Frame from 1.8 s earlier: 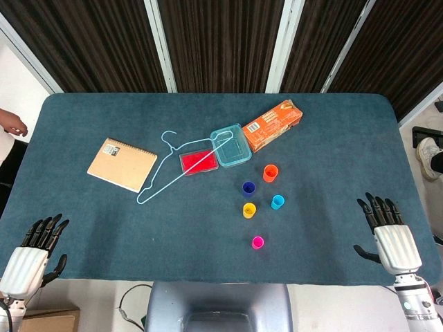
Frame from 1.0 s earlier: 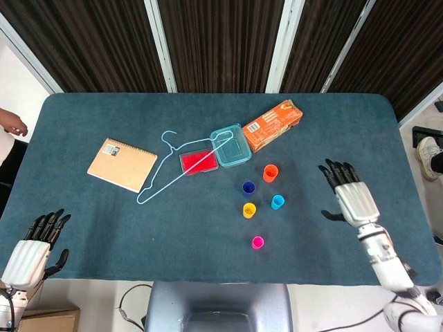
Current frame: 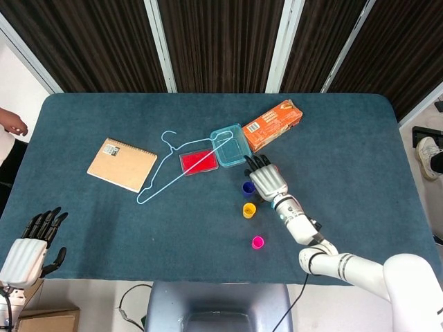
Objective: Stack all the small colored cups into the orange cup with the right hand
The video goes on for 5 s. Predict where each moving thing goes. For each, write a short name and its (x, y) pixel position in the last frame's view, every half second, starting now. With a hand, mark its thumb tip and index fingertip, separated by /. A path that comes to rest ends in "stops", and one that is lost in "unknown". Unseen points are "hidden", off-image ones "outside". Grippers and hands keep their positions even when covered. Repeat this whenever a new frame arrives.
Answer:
dark blue cup: (248, 189) (248, 186) (267, 163) (272, 170) stops
yellow cup: (249, 210) (249, 210) (249, 210) (249, 210) (249, 210) (248, 211) (254, 194) (268, 167) (272, 167) (271, 172) (271, 172)
left robot hand: (64, 248)/(67, 214) (64, 249)/(67, 214) (67, 248)/(71, 214) (68, 249)/(71, 214) (68, 250)/(72, 215) (69, 250)/(72, 215) (69, 250)/(73, 216) (70, 253)/(75, 218) (71, 252)/(76, 217) (70, 252)/(75, 217) (73, 252)/(78, 219)
right robot hand: (254, 196)/(246, 173) (252, 194)/(245, 175) (267, 171)/(265, 152) (276, 177)/(271, 158) (265, 202)/(254, 181) (256, 217)/(244, 198) (257, 202)/(251, 185) (269, 175)/(267, 156) (274, 173)/(271, 153) (271, 182)/(263, 151) (278, 214)/(265, 191)

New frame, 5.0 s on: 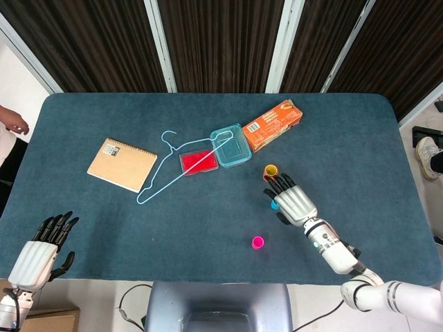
light blue cup: (278, 202) (279, 201) (276, 182) (272, 170) (271, 171) (271, 171) (271, 171) (271, 171) hidden hidden (271, 171)
pink cup: (258, 243) (258, 243) (258, 243) (258, 243) (258, 243) (258, 243) (258, 243) (257, 235) (263, 178) (269, 172) (272, 169)
right robot hand: (278, 214)/(265, 191) (279, 209)/(271, 190) (277, 188)/(272, 171) (272, 176)/(270, 158) (265, 196)/(255, 170) (266, 234)/(246, 206) (263, 249)/(251, 232) (259, 242)/(249, 225) (264, 185)/(260, 167) (269, 179)/(267, 161) (276, 182)/(272, 157)

